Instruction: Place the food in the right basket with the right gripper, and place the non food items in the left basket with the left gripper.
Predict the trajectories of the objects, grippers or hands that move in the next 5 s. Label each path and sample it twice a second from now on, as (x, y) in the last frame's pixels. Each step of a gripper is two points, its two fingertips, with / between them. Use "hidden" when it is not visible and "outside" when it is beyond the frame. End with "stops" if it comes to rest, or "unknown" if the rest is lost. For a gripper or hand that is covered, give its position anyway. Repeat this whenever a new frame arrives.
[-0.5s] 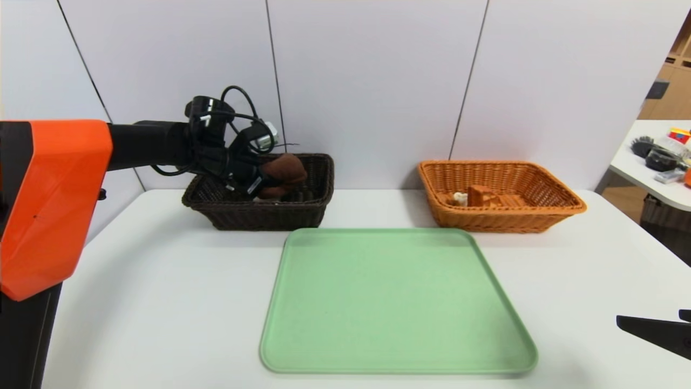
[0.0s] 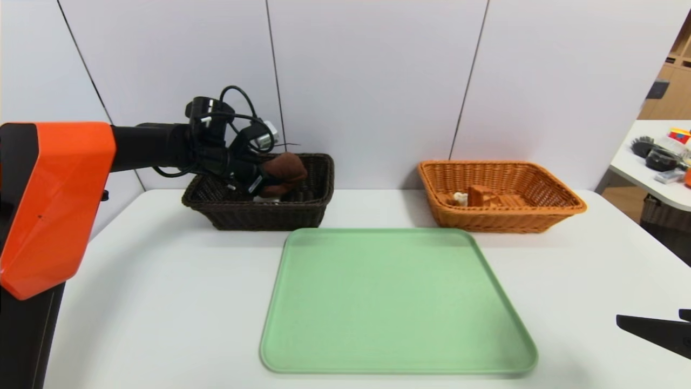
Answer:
robot's left gripper: (275, 171)/(280, 179) (270, 164)/(284, 182) (262, 146)/(283, 167) (226, 127)/(261, 141) (161, 163)/(213, 170) (85, 240)/(153, 244) (13, 308)/(90, 322) outside/(63, 370) outside outside outside
robot's right gripper: (624, 323)/(684, 316) (624, 324)/(684, 317) (627, 324)/(687, 316) (634, 327)/outside (648, 329)/outside outside outside outside outside outside outside

